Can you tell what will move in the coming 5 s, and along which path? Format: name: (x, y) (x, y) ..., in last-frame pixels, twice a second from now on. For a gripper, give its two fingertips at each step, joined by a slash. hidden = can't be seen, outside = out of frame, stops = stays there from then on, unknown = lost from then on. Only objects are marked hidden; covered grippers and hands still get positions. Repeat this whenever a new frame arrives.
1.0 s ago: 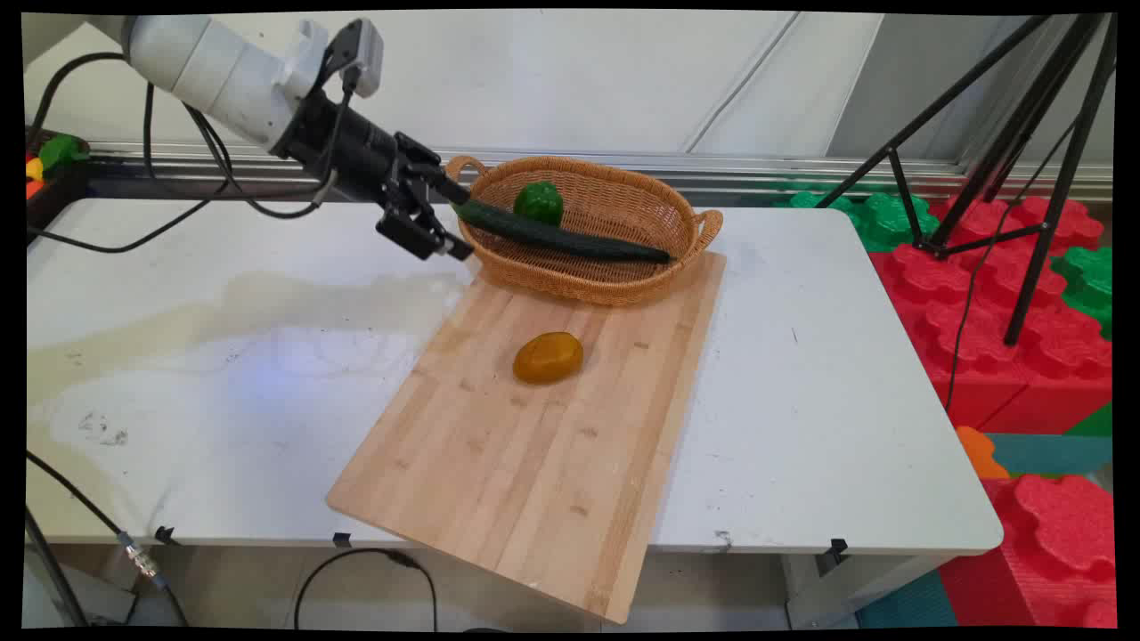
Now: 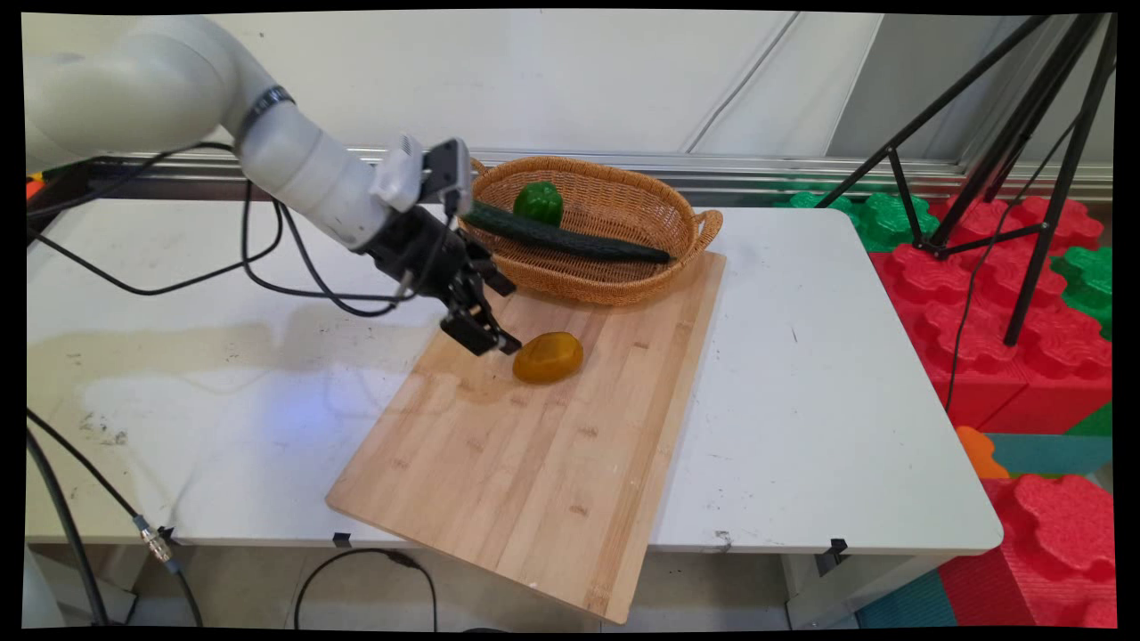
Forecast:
yellow-orange oval fruit: (549, 356) (549, 356) (549, 356) (549, 355) (551, 344) (553, 333) (550, 307) (542, 252) (537, 187) (546, 160) (567, 176)
black two-finger gripper: (517, 347)/(511, 290) (537, 369)/(530, 312) (553, 377)/(543, 323) (568, 375)/(554, 330) (571, 362)/(556, 319) (574, 349)/(558, 308) (573, 323)/(556, 283) (565, 268)/(551, 230) (562, 201)/(547, 167) (571, 172)/(557, 142) (590, 186)/(578, 156)

